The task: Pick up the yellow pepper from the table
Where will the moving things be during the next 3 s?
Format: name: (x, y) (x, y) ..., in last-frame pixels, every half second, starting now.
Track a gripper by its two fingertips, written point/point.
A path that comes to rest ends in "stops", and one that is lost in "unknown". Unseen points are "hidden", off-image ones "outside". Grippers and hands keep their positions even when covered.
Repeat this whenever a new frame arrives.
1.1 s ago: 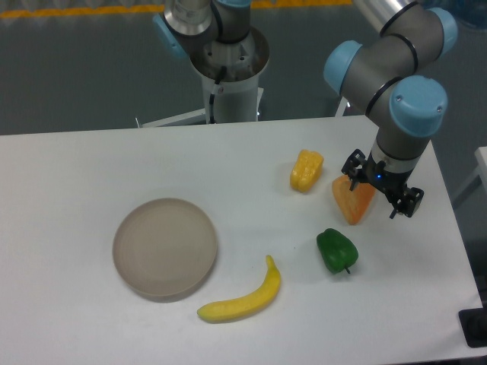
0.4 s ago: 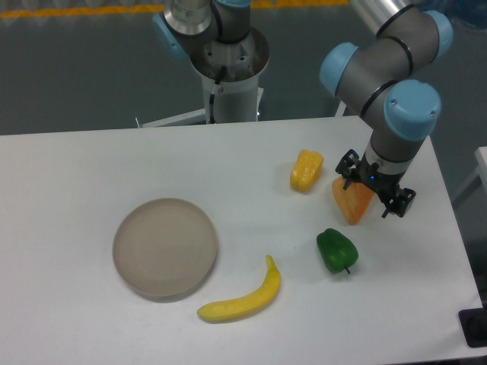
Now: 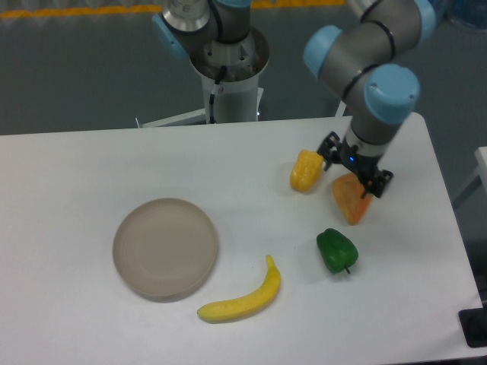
yellow pepper: (307, 170) (307, 170) (307, 170) (307, 170) (310, 169) (324, 173) (342, 199)
gripper: (364, 194)/(329, 169) (334, 173)/(302, 150) (326, 176)/(293, 156) (317, 175)/(286, 155) (307, 172)/(301, 168) (325, 169)/(324, 168) (345, 201)/(345, 201)

